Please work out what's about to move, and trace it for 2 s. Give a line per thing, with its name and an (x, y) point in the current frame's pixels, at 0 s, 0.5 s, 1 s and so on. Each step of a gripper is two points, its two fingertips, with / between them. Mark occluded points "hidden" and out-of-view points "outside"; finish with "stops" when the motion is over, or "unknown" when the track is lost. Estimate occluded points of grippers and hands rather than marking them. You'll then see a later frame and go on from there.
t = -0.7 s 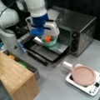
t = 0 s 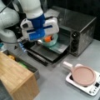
gripper: (38, 43)/(51, 40) (37, 48)/(50, 43) (38, 51)/(50, 44) (38, 52)/(49, 45) (39, 50)/(50, 43)

